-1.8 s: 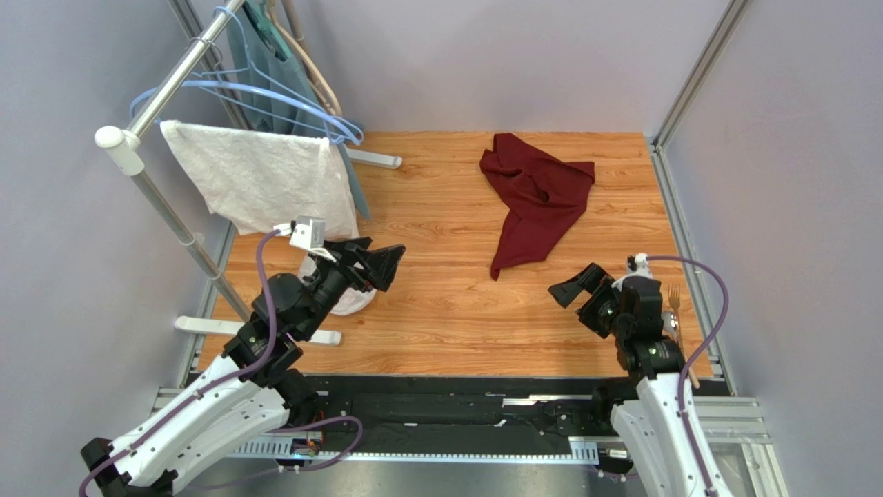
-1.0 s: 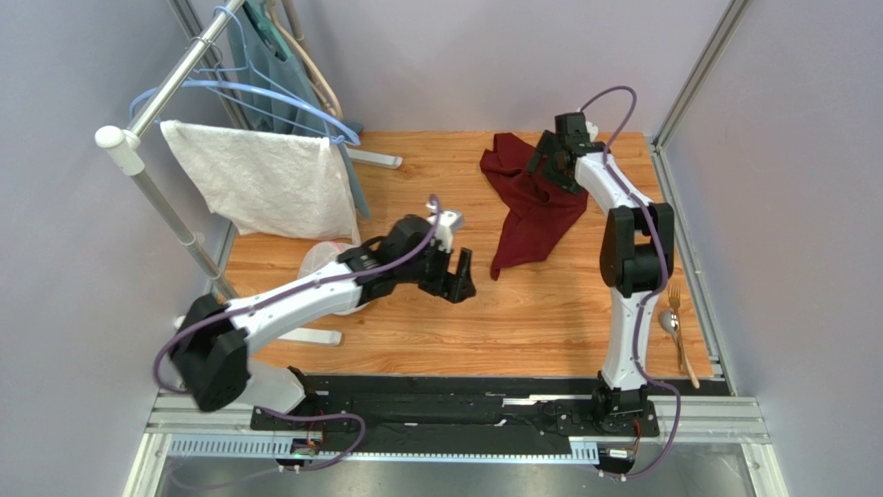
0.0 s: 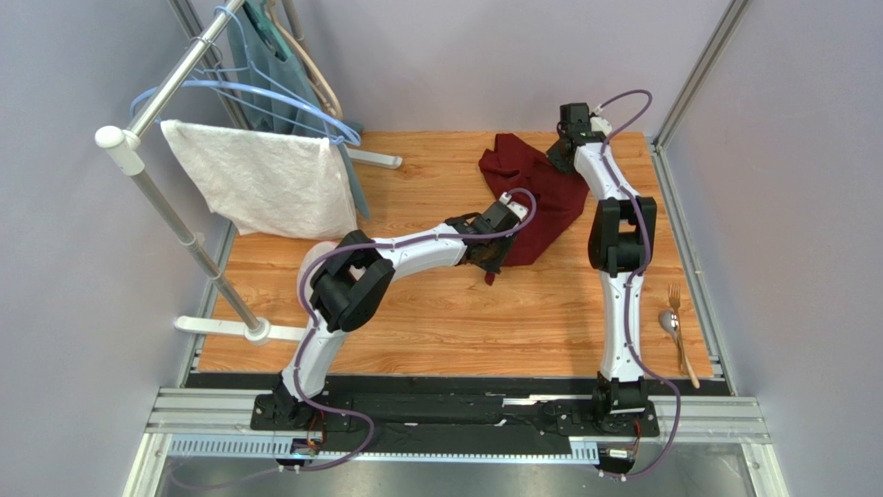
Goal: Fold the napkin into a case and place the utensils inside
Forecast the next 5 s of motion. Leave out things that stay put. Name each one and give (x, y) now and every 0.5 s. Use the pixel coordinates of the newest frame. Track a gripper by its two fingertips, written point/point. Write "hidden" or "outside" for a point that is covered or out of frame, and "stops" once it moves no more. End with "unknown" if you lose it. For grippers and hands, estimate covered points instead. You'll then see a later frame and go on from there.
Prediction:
dark red napkin: (535, 196) (527, 251) (521, 289) (517, 270) (507, 237) (505, 225) (505, 225) (505, 225) (506, 228) (512, 231) (520, 254)
robot's left gripper: (495, 266)/(495, 266) (459, 243)/(459, 243) (408, 215)/(408, 215) (425, 175)/(448, 182) (436, 224)/(459, 231) (431, 253)/(450, 257) (432, 257)/(446, 260) (407, 283)/(432, 285) (396, 300)/(417, 300) (411, 303)/(411, 303) (410, 304)/(410, 304)
robot's right gripper: (558, 163)/(558, 163) (630, 157)/(630, 157) (656, 230)/(656, 230) (590, 162)/(613, 180) (554, 217)/(584, 232) (593, 262)/(614, 276) (610, 281)/(625, 292) (613, 284)/(615, 285) (615, 287)/(615, 287) (618, 289)/(618, 289) (636, 305)/(636, 305)

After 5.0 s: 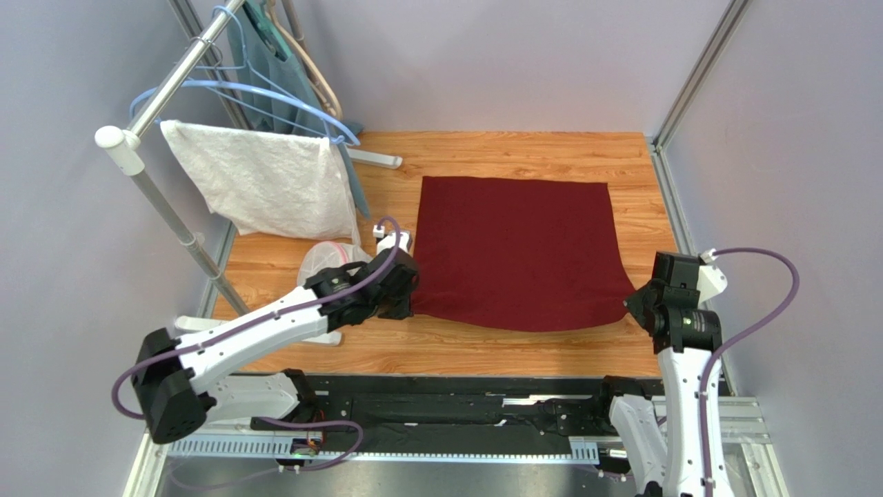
dark red napkin: (520, 254) (528, 263) (534, 266) (524, 277) (510, 258) (504, 250) (504, 266) (503, 275) (501, 266) stops
robot's left gripper: (408, 305)/(408, 305) (395, 315)/(395, 315) (358, 206)/(358, 206) (388, 136)/(388, 136) (422, 152)/(422, 152) (416, 174)/(416, 174) (400, 231)/(400, 231) (394, 266)/(394, 266) (393, 274)/(393, 274) (393, 280)/(393, 280) (392, 286)/(392, 286)
robot's right gripper: (636, 306)/(636, 306) (643, 314)/(643, 314) (737, 255)/(737, 255) (692, 186)/(692, 186) (623, 177)/(623, 177) (606, 206)/(606, 206) (618, 269)/(618, 269) (607, 314)/(607, 314) (602, 303)/(602, 303) (608, 288)/(608, 288) (605, 309)/(605, 309)

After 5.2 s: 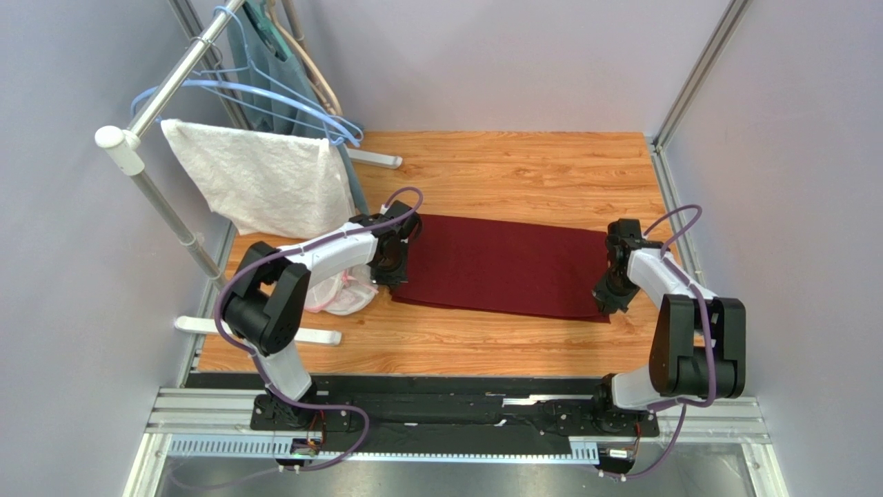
robot's left gripper: (392, 287)/(392, 287) (393, 290)/(393, 290) (393, 287)/(393, 287) (393, 295)/(393, 295) (387, 293)/(399, 293) (408, 295)/(408, 295) (411, 284)/(412, 284) (459, 224)/(459, 224) (435, 227)/(435, 227) (429, 225)/(429, 225) (413, 219)/(413, 219)
robot's right gripper: (605, 311)/(605, 311) (604, 312)/(604, 312) (604, 312)/(604, 312) (605, 311)/(605, 311) (604, 299)/(622, 310) (604, 309)/(605, 310) (600, 288)/(606, 293) (569, 228)/(580, 236) (583, 231)/(596, 237) (581, 223)/(594, 229) (590, 224)/(601, 231)

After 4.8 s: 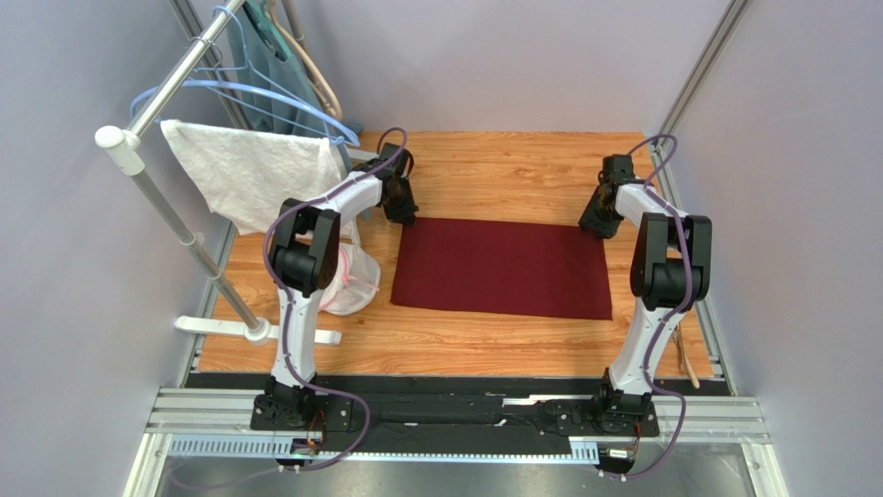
robot's left gripper: (413, 223)/(413, 223) (424, 225)/(424, 225) (474, 222)/(474, 222) (474, 226)/(474, 226) (468, 227)/(468, 227) (471, 217)/(471, 217) (464, 224)/(464, 223) (480, 254)/(481, 254) (475, 279)/(480, 278) (478, 266)/(484, 265) (505, 268)/(509, 266)
robot's right gripper: (588, 230)/(599, 236) (572, 206)/(591, 218) (504, 213)/(504, 214) (514, 217)/(514, 217) (543, 212)/(543, 212) (551, 211)/(552, 212) (575, 213)/(585, 224) (591, 256)/(620, 269) (584, 264)/(608, 272) (586, 264)/(590, 265) (596, 260)/(596, 260)

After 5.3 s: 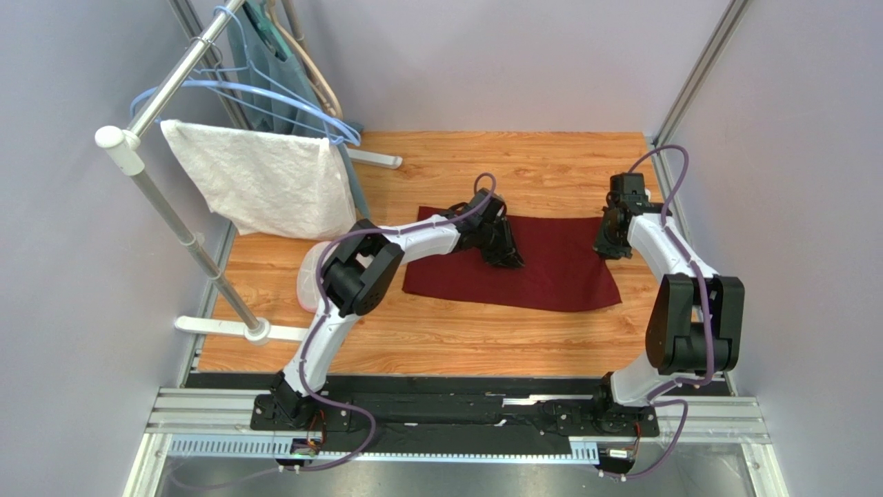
dark red napkin: (510, 260) (513, 266) (501, 266) (507, 277) (497, 276) (494, 277) (491, 277) (491, 279) (490, 280) stops
robot's left gripper: (520, 267)/(524, 265) (543, 276)/(547, 275) (469, 257)/(471, 257) (482, 285)/(484, 284) (447, 289)/(448, 288) (446, 291)/(447, 291) (446, 291)/(447, 291) (445, 293)/(446, 293) (444, 294)/(445, 294) (426, 288)/(433, 287) (441, 277)/(448, 276)
robot's right gripper: (605, 256)/(605, 256) (581, 236)/(581, 236) (558, 240)/(558, 240) (511, 249)/(511, 249) (501, 254)/(501, 254) (485, 261)/(485, 261) (474, 260)/(474, 260) (469, 265)/(469, 265) (466, 269)/(466, 269) (460, 243)/(485, 251) (495, 279)/(508, 283)

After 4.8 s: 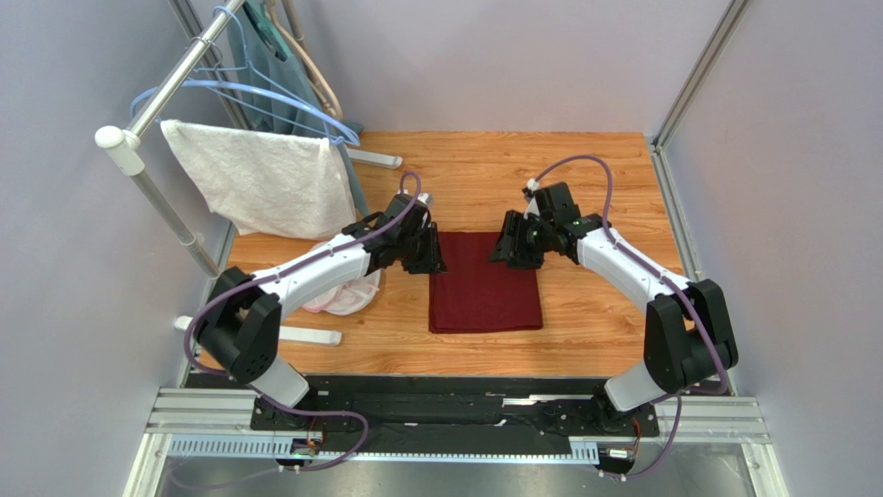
robot's left gripper: (441, 271)/(446, 270) (432, 298)/(439, 298) (468, 343)/(474, 344) (448, 274)/(458, 275) (433, 262)/(445, 262) (434, 266)/(446, 267) (433, 276)/(443, 276) (436, 283)/(439, 284) (427, 303)/(434, 303) (430, 300)/(440, 299) (433, 301)/(442, 300)
robot's right gripper: (490, 260)/(506, 265) (507, 295)/(512, 297) (538, 271)/(542, 272) (520, 279)/(532, 282) (536, 280)/(545, 283) (520, 256)/(544, 260) (491, 327)/(491, 327) (501, 347)/(501, 347) (532, 318)/(533, 318) (531, 319)/(545, 326) (530, 319)/(539, 325)

